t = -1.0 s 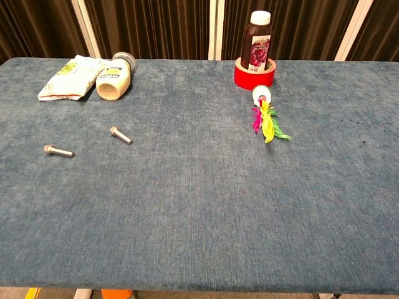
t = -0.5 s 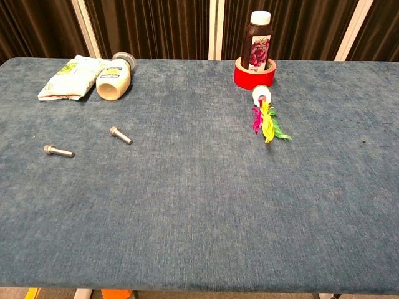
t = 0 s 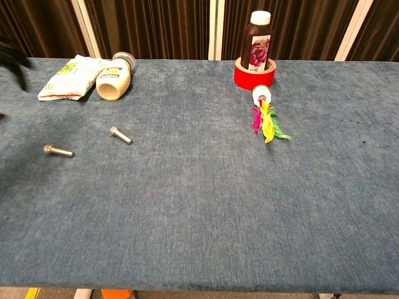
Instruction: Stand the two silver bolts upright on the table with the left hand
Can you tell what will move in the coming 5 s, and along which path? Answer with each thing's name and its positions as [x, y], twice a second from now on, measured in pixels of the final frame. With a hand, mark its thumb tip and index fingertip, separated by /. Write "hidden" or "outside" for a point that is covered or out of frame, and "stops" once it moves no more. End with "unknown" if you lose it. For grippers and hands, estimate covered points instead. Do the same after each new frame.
silver bolt: [59, 151] [59, 151] [59, 151] [60, 148] [64, 144] [73, 140] [74, 137] [72, 137] stops
white and black robot hand: [3, 116]/[25, 89] [66, 148]/[79, 131] [69, 160]/[79, 149] [70, 156]/[75, 147] [69, 147]/[74, 140] [66, 135]/[71, 128] [63, 130]/[68, 123] [60, 132]/[70, 122] [79, 117]/[93, 101] [112, 126]/[126, 111] [119, 137]/[131, 124]

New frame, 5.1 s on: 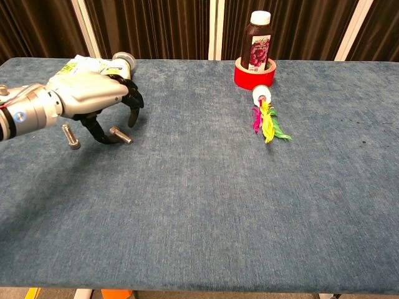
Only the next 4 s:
silver bolt: [121, 135] [121, 135] [124, 132] [134, 126] [132, 122] [128, 120] stops
white and black robot hand: [119, 140]/[130, 126] [127, 143]/[135, 131] [130, 140]/[134, 133] [138, 128]/[142, 120] [134, 120]/[136, 113] [127, 117]/[131, 111] [102, 102]/[112, 86] [70, 78]/[85, 48] outside

